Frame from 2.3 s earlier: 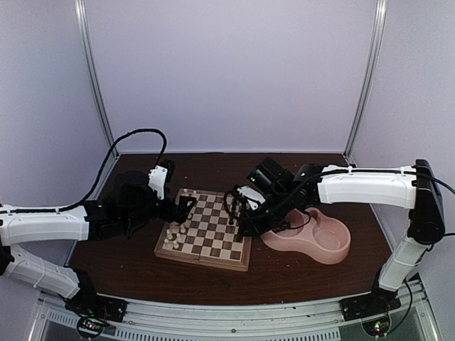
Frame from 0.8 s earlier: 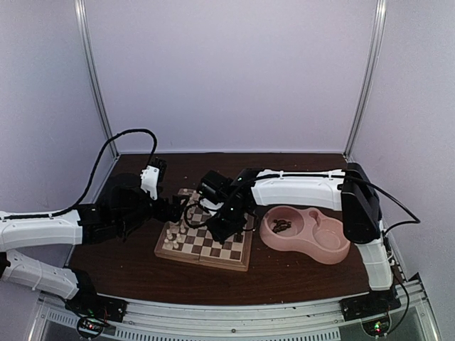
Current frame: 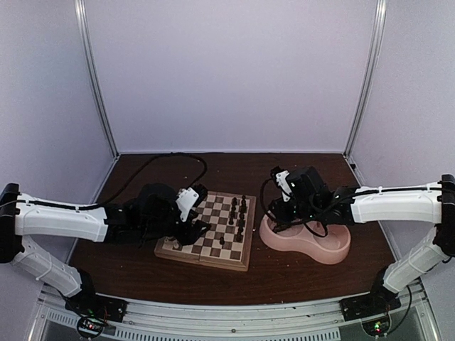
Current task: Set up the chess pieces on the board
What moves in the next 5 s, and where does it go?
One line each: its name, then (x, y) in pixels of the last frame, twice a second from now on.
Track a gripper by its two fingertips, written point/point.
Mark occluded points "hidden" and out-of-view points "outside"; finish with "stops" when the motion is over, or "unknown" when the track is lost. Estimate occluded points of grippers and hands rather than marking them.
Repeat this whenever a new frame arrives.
left gripper: (211, 225)/(205, 233) (227, 235)/(221, 243) (227, 238)/(219, 245) (226, 238)/(220, 243) (226, 235)/(222, 240) (229, 232)/(224, 236) (231, 230)/(227, 234) (233, 228)/(229, 232) stops
right gripper: (273, 222)/(279, 227) (279, 205)/(285, 212) stops

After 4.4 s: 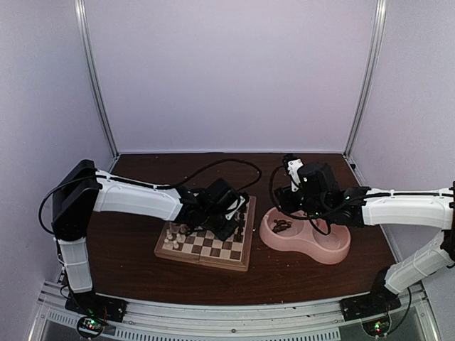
left gripper: (235, 227)/(228, 232) (236, 227)/(228, 233) (236, 227)/(228, 233) (236, 227)/(228, 233) (233, 227)/(226, 234) (224, 225)/(218, 233) (211, 219)/(204, 226) stops
right gripper: (279, 205)/(285, 212) (279, 205)/(285, 212) (279, 205)/(285, 212) (279, 205)/(285, 212) (279, 205)/(285, 212) (280, 206)/(287, 213) (281, 212)/(287, 219) (276, 222)/(281, 227) (271, 223)/(276, 227) (276, 216)/(281, 221) (276, 211)/(282, 217)

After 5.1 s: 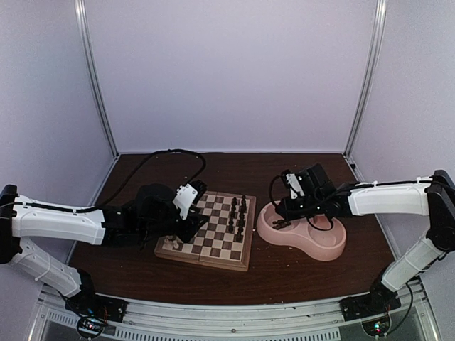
dark chess pawn: (278, 222) hidden (278, 222) (278, 222) hidden hidden hidden hidden (215, 247) stops
left gripper: (209, 217)/(202, 224) (203, 213)/(197, 221) (203, 213)/(197, 220) (203, 212)/(197, 220) (203, 213)/(197, 221) (201, 212)/(195, 220) (191, 207)/(185, 217) (182, 202)/(176, 213) (178, 200)/(172, 211) (183, 203)/(177, 213) (189, 205)/(182, 214)
right gripper: (276, 210)/(282, 217) (256, 213)/(261, 217) (260, 209)/(265, 214) (266, 207)/(271, 212) (264, 205)/(268, 209) (259, 205)/(262, 208) (241, 220)/(245, 223) (224, 235)/(228, 237) (214, 241)/(218, 244) (217, 232)/(223, 235) (220, 222)/(228, 227)

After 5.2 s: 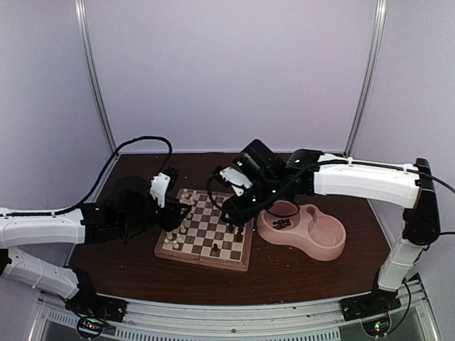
left gripper: (192, 207)/(185, 215) (202, 219)/(194, 227) (213, 232)/(204, 239) (223, 245)/(214, 251) (221, 245)/(215, 250) (222, 243)/(218, 246) (227, 238)/(222, 242) (230, 235)/(226, 239) (232, 234)/(228, 238) stops
right gripper: (222, 218)/(230, 223) (242, 211)/(249, 217) (262, 204)/(269, 211) (282, 197)/(288, 205) stops

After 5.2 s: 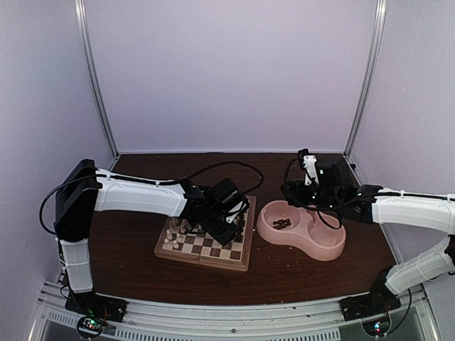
left gripper: (235, 232)/(227, 239) (222, 227)/(215, 234) (211, 219)/(204, 227) (211, 215)/(204, 223) stops
right gripper: (284, 196)/(290, 204) (278, 209)/(284, 216) (272, 224)/(278, 228) (267, 224)/(273, 227) (274, 222)/(280, 226) (275, 223)/(281, 227) (270, 224)/(277, 228) (273, 227)/(280, 230) (278, 225)/(284, 229) (281, 213)/(287, 218) (276, 225)/(284, 229)

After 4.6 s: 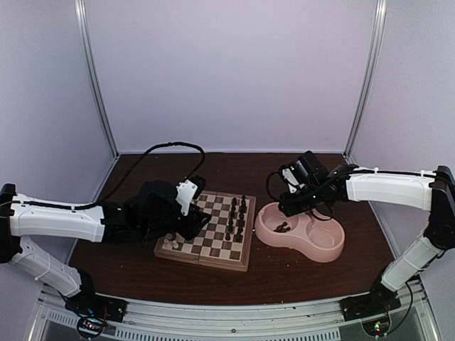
dark chess piece: (282, 226) hidden hidden (280, 231) (280, 223) (274, 216) (260, 202) (237, 210) (225, 215) (221, 216) (220, 216)
left gripper: (211, 215)/(204, 223) (211, 215)/(204, 223) (211, 215)/(204, 223) (211, 215)/(204, 223) (211, 215)/(206, 224) (210, 216)/(214, 227) (211, 217)/(220, 229) (215, 218)/(222, 229) (216, 219)/(223, 229) (217, 221)/(224, 230) (217, 223)/(221, 228)
right gripper: (281, 212)/(287, 217) (276, 227)/(283, 231) (277, 231)/(282, 233) (277, 227)/(281, 228) (277, 216)/(281, 218) (272, 207)/(276, 210) (259, 192)/(261, 196) (236, 200)/(238, 203) (224, 204)/(225, 208) (219, 206)/(221, 210) (218, 206)/(220, 210)

